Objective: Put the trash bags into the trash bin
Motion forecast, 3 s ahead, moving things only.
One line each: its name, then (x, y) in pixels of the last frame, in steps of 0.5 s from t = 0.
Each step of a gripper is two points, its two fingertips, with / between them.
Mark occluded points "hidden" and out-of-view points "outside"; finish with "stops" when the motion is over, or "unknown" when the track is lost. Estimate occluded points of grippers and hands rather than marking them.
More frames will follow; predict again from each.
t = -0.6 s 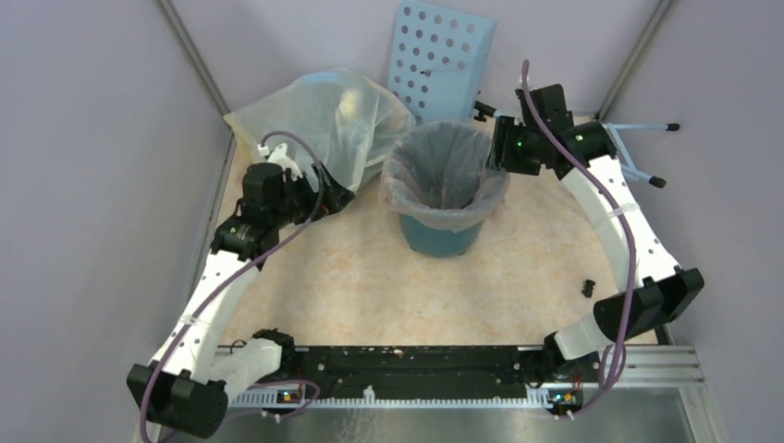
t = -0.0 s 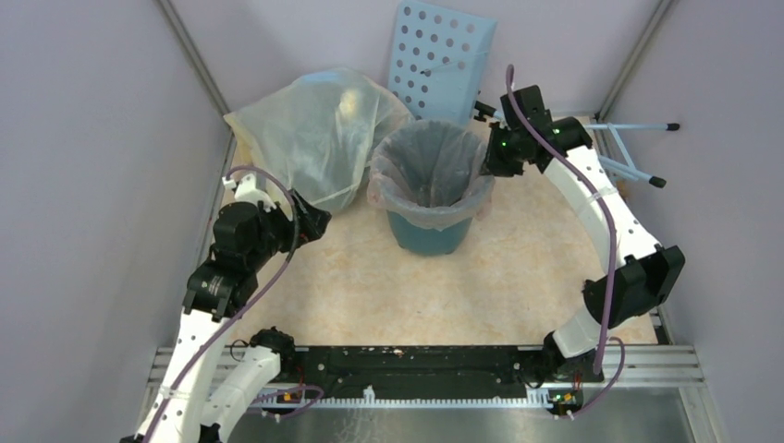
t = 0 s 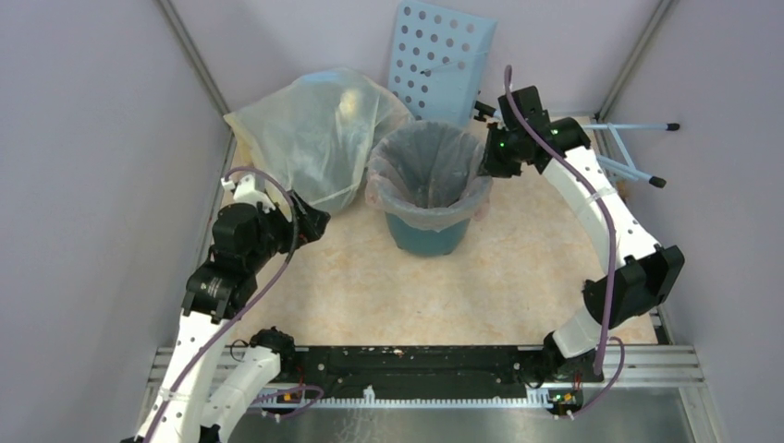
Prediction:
teal trash bin with plastic liner: (429, 186) (421, 188) (413, 190) stops
robot's left gripper: (297, 225)/(327, 214) (294, 224)/(324, 214) (303, 223)/(333, 217) (311, 236)/(340, 231) (301, 235)/(331, 228) (293, 236)/(325, 230) (288, 231)/(320, 232)
robot's right gripper: (479, 173)/(483, 173) (451, 175)/(479, 177) (506, 199)/(541, 199) (516, 240)/(548, 243) (541, 229)/(573, 236) (520, 214)/(554, 214) (524, 209)/(558, 211)

